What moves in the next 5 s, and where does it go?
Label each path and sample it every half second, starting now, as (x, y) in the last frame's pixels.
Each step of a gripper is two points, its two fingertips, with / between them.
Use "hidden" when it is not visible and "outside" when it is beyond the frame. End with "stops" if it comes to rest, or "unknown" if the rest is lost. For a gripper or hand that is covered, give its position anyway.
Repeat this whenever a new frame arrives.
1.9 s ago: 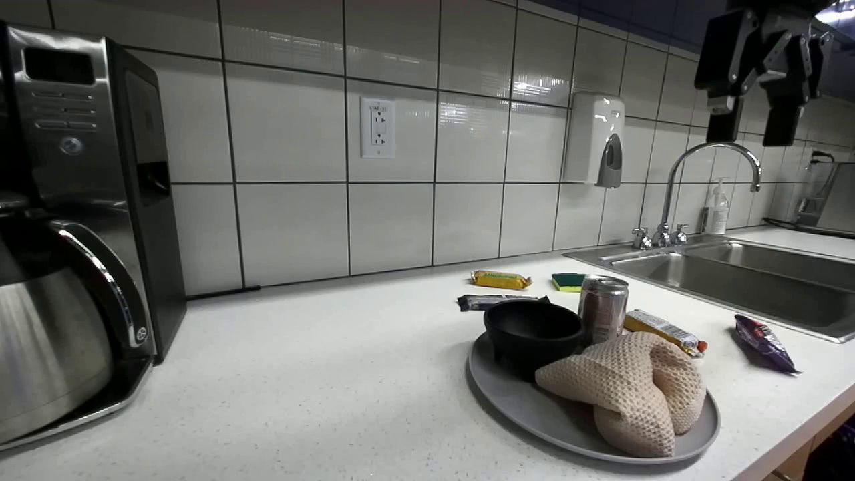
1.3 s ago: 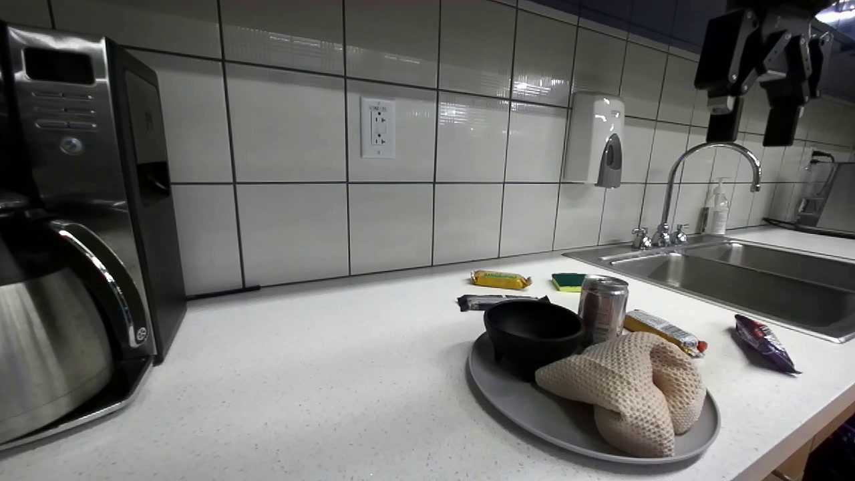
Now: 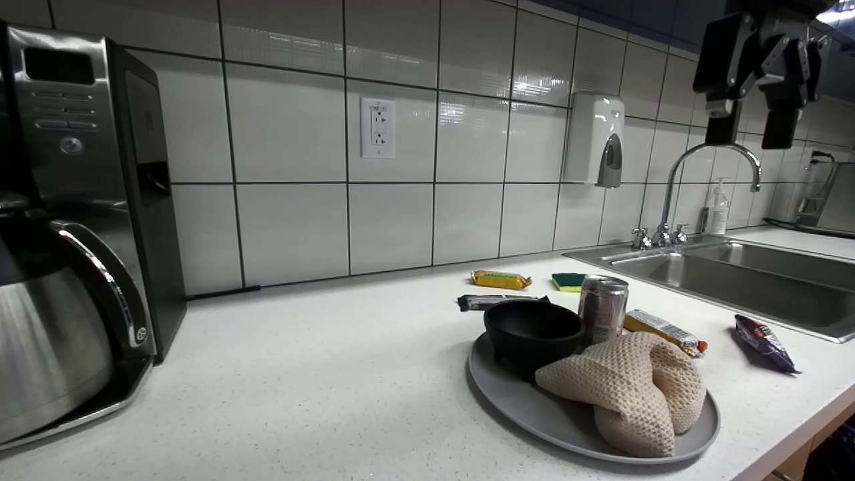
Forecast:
gripper: (770, 148)/(723, 146) (748, 172)/(701, 171) (710, 193)/(664, 194) (682, 208)/(636, 211) (660, 225)/(615, 229) (643, 237)/(600, 242) (630, 251)/(588, 258) (627, 266)/(585, 275) (625, 277)/(584, 287) (625, 282)/(583, 293) (626, 284)/(584, 294)

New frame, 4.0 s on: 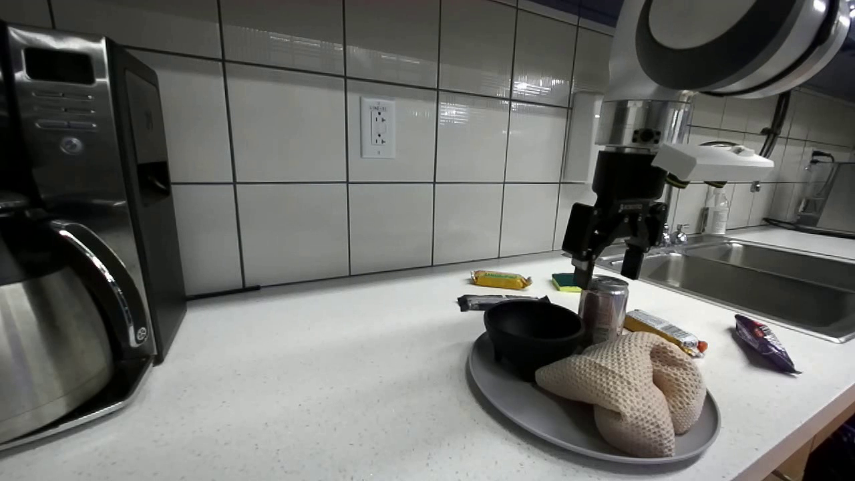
silver soda can: (601, 314) (601, 314) (601, 314) (601, 314) (603, 314) (602, 311) (598, 306) (610, 292) (632, 271) (654, 251) (681, 250)
gripper: (625, 277)/(584, 287) (625, 282)/(583, 293) (626, 284)/(584, 294) (624, 281)/(581, 290) (621, 286)/(580, 295) (612, 291)/(583, 297) (610, 286)/(580, 292) (618, 266)/(588, 270) (640, 239)/(611, 243) (667, 229)/(637, 232) (695, 224)/(664, 228)

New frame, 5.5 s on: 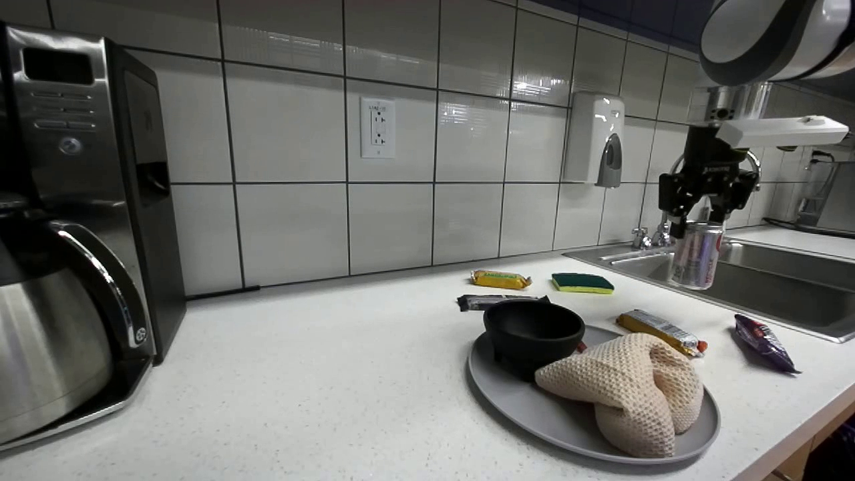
silver soda can: (696, 257) (714, 270) (714, 279) (708, 287) stops
gripper: (710, 234)/(679, 238) (728, 248)/(695, 251) (727, 258)/(695, 262) (720, 266)/(689, 270) (716, 264)/(684, 269) (720, 253)/(675, 260) (713, 229)/(670, 235) (707, 209)/(663, 214) (683, 209)/(639, 210) (640, 215)/(598, 216) (611, 221)/(571, 224)

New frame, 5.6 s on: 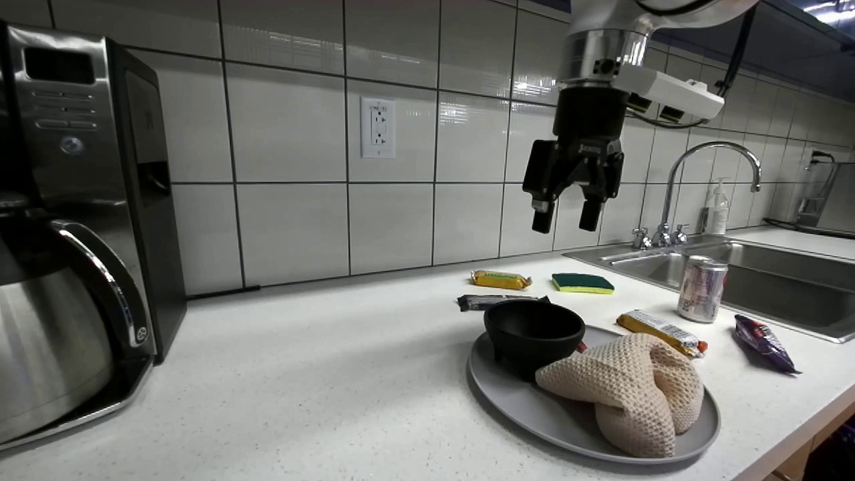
gripper: (583, 229)/(543, 233) (557, 238)/(516, 241) (536, 263)/(493, 266) (533, 289)/(491, 296) (532, 288)/(489, 294) (532, 293)/(489, 301) (529, 325)/(486, 337) (520, 330)/(479, 342) (507, 342)/(491, 348) (503, 330)/(499, 332) (508, 325)/(504, 327)

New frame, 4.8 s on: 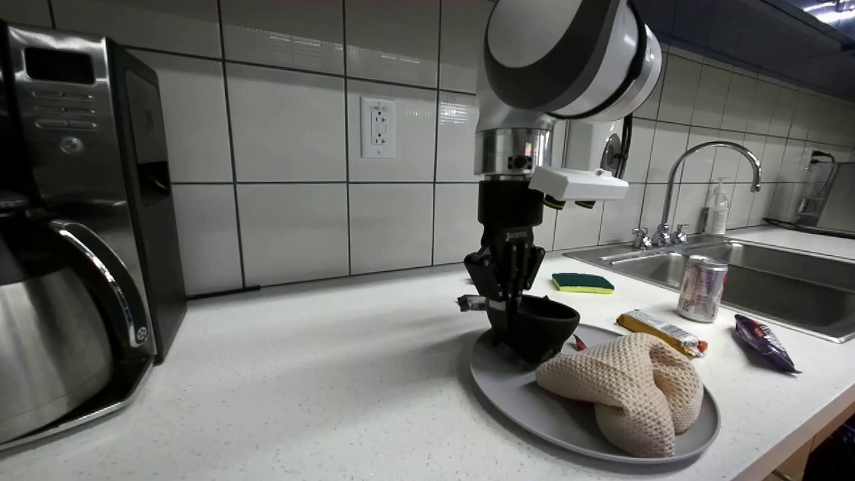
black footed bowl: (532, 327) (522, 314) (511, 304) (483, 305) (455, 306) (434, 311) (427, 321) stops
gripper: (506, 326)/(502, 328) (505, 320)/(502, 322) (487, 301)/(484, 303) (462, 291)/(459, 293) (428, 301)/(424, 303) (412, 315)/(408, 317) (407, 316)/(396, 324) (413, 277)/(379, 295) (457, 261)/(420, 277) (521, 268)/(480, 282) (570, 274)/(529, 291)

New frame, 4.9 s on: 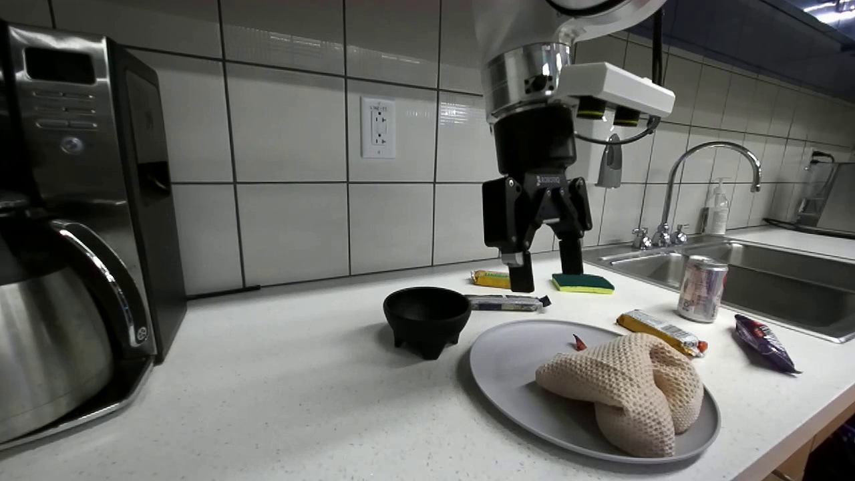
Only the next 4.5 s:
gripper: (569, 274)/(527, 291) (570, 276)/(529, 294) (590, 295)/(536, 315) (609, 303)/(532, 311) (622, 315)/(538, 316) (658, 336)/(566, 339) (676, 348)/(585, 350) (681, 359)/(592, 361) (687, 378)/(598, 379) (671, 388)/(605, 388)

